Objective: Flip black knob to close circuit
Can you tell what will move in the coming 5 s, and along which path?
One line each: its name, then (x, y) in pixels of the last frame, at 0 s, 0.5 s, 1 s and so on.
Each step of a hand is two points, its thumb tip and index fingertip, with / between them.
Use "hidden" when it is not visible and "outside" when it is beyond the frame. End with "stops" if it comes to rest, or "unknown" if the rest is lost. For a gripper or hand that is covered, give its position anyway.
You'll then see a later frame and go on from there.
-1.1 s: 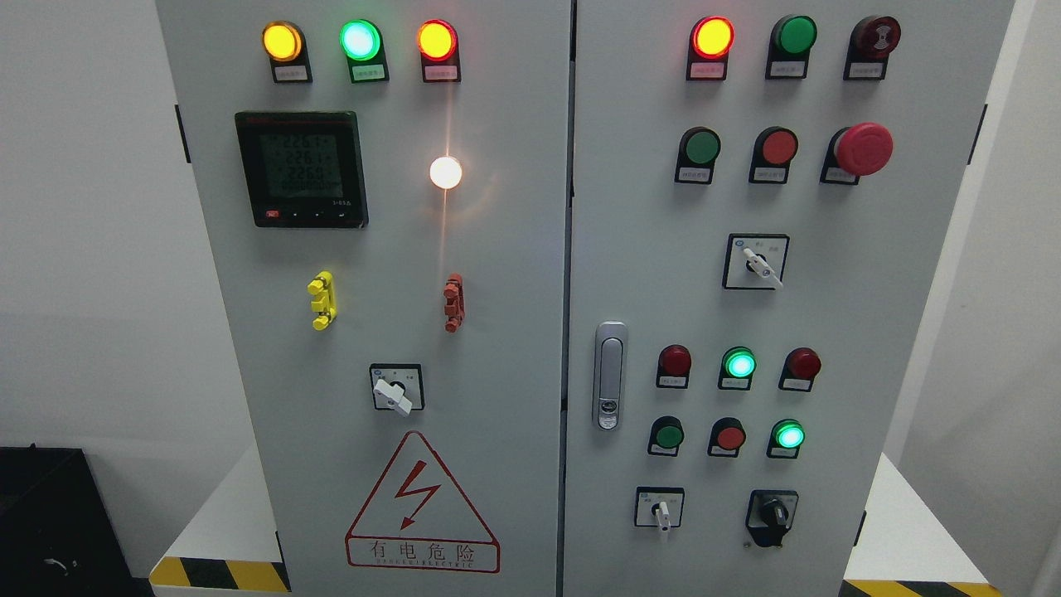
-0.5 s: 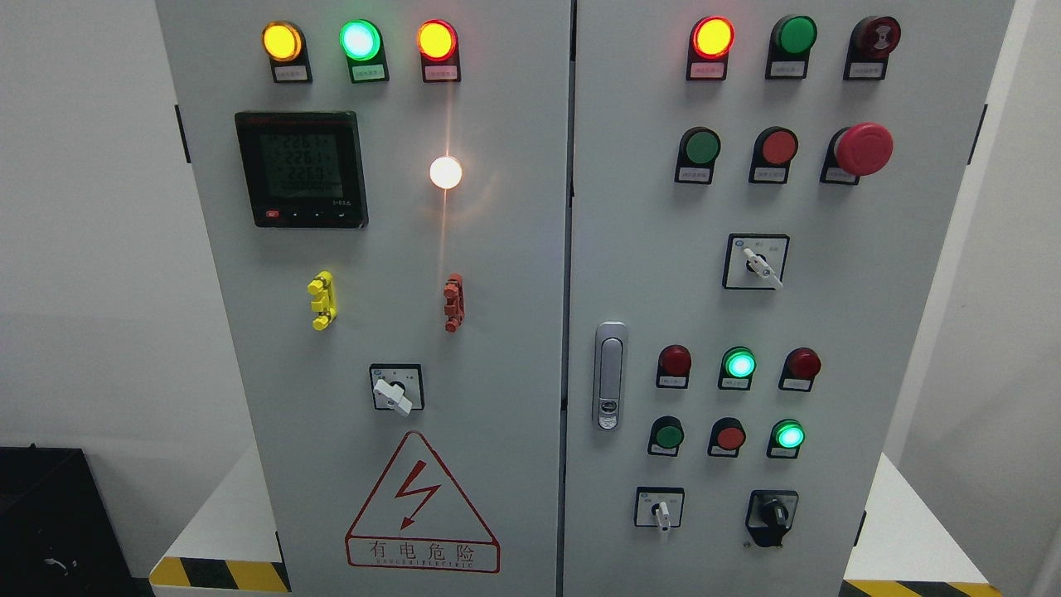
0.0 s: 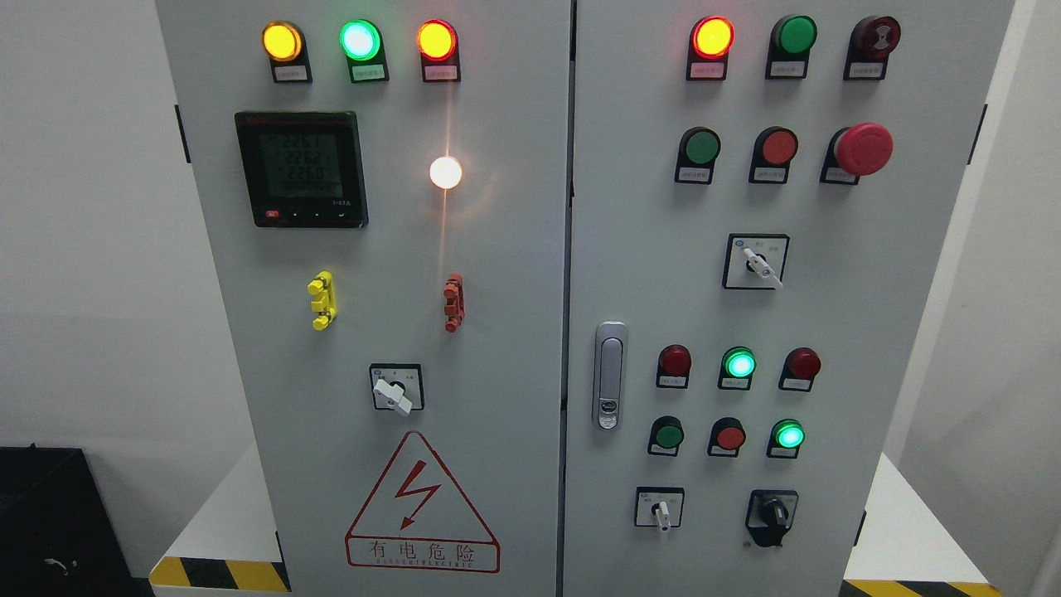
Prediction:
right robot hand: outside outside outside outside outside outside (752, 589)/(805, 585) (745, 560)/(808, 556) (741, 539)/(807, 537) (744, 534)/(809, 533) (749, 531)/(814, 532)

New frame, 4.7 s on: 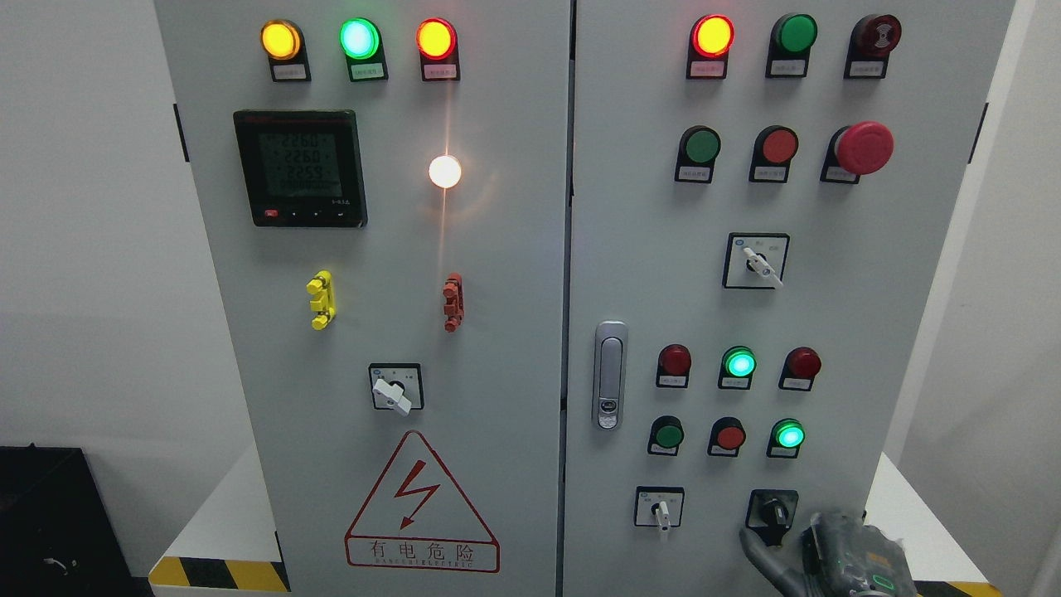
right robot hand: (746, 532)/(811, 532) (752, 530)/(816, 532) (757, 528)/(822, 533) (763, 531)/(829, 534) (769, 533)/(835, 534) (770, 532)/(835, 532) (764, 535)/(829, 536) (751, 540)/(816, 540) (732, 550)/(795, 546) (721, 573)/(775, 562) (719, 595)/(759, 579)

